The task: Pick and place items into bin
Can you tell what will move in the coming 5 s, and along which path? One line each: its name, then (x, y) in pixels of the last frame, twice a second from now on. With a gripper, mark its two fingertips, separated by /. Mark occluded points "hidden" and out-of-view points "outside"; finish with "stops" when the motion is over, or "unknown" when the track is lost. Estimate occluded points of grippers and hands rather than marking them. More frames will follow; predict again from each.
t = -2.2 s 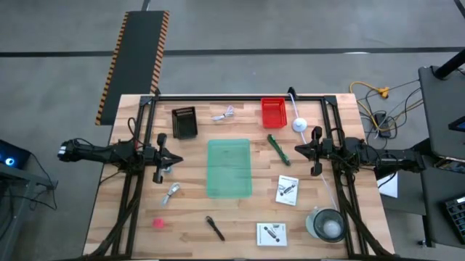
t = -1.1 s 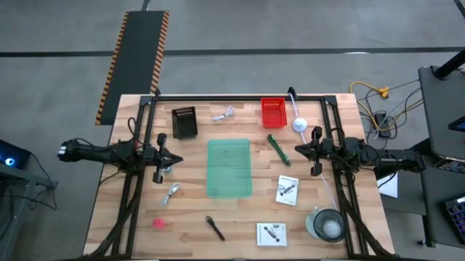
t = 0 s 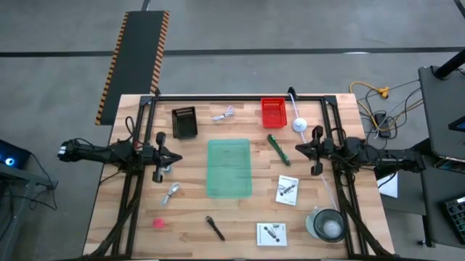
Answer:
robot's left gripper: (184, 159)/(184, 159) (185, 153)/(185, 157) (188, 146)/(189, 158) (193, 146)/(195, 158) stops
robot's right gripper: (295, 147)/(295, 147) (296, 145)/(296, 139) (292, 146)/(294, 137) (292, 145)/(293, 136) (288, 146)/(289, 138) (277, 147)/(278, 138) (271, 149)/(272, 143) (274, 170)/(272, 163) (278, 183)/(273, 178) (277, 189)/(273, 184) (275, 187)/(271, 182)

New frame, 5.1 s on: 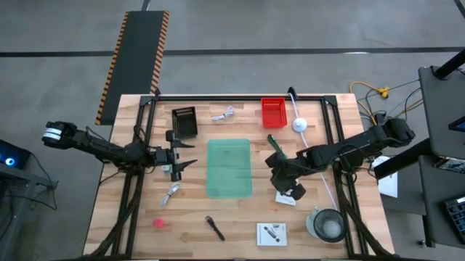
white adapter box: (287, 190) (287, 190) (287, 190) (287, 190) (287, 192) (286, 194) (282, 190) (278, 187) (266, 181) (256, 174) (250, 170)
robot's right gripper: (274, 186)/(271, 181) (278, 187)/(275, 183) (281, 187)/(279, 185) (281, 190)/(276, 188) (279, 191)/(278, 190) (277, 190)/(276, 190) (274, 189)/(274, 189) (270, 181)/(270, 181) (262, 174)/(262, 174) (252, 163)/(252, 163) (250, 159)/(250, 159)

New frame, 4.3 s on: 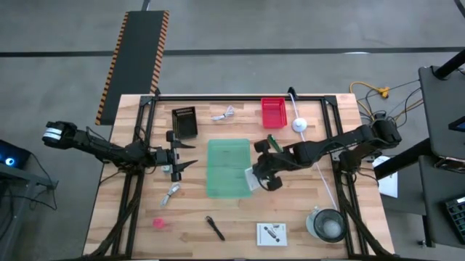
white adapter box: (258, 176) (252, 172) (247, 167) (241, 162) (240, 156) (239, 152) (238, 151) (238, 142) (238, 140) stops
robot's left gripper: (196, 148)/(198, 159) (196, 148)/(198, 159) (196, 148)/(198, 159) (196, 148)/(198, 159) (199, 150)/(200, 161) (201, 150)/(203, 161) (209, 153)/(209, 164) (223, 149)/(225, 160) (230, 145)/(233, 156) (235, 138)/(240, 148) (235, 139)/(236, 140)
robot's right gripper: (254, 166)/(254, 166) (251, 160)/(251, 160) (246, 157)/(246, 157) (241, 152)/(241, 152) (243, 142)/(243, 142) (244, 141)/(244, 141) (243, 140)/(243, 140) (244, 133)/(244, 133) stops

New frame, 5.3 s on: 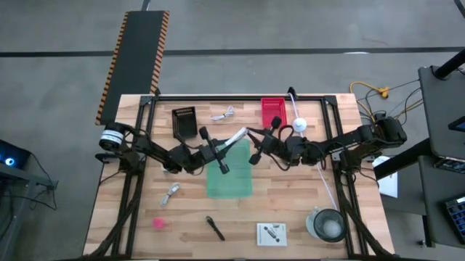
white adapter box: (236, 138) (232, 133) (225, 133) (222, 133) (222, 133) (219, 132) (217, 130) (215, 126) (214, 119) (210, 113) (200, 114)
robot's left gripper: (235, 138)/(235, 139) (229, 132)/(230, 133) (221, 133)/(222, 133) (220, 135)/(221, 136) (220, 135)/(220, 135) (219, 134)/(220, 134) (213, 132)/(213, 133) (210, 130)/(211, 131) (208, 119)/(209, 119) (208, 114)/(208, 115) (196, 114)/(196, 115)
robot's right gripper: (244, 131)/(245, 129) (243, 139)/(247, 130) (250, 165)/(251, 157) (258, 176)/(257, 171) (267, 172)/(267, 168) (267, 171)/(266, 167) stops

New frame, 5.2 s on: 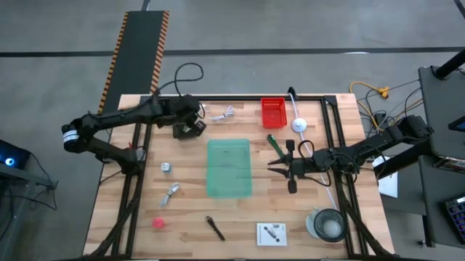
white adapter box: (194, 115) (187, 119) (184, 122) (180, 124) stops
robot's left gripper: (194, 116)/(195, 116) (188, 114)/(189, 114) (183, 114)/(183, 114) (177, 119)/(178, 119) (176, 120)/(177, 120) (173, 118)/(180, 119) (172, 108)/(180, 110) (186, 107)/(191, 113) (204, 113)/(205, 123) (204, 116)/(204, 126) (202, 118)/(202, 128)
robot's right gripper: (267, 168)/(266, 165) (267, 168)/(266, 165) (266, 168)/(266, 165) (265, 158)/(265, 156) (265, 157)/(265, 155) (265, 157)/(265, 155) (265, 157)/(265, 155) (265, 157)/(265, 155) (265, 157)/(265, 155) (265, 171)/(264, 165) (265, 181)/(264, 173)

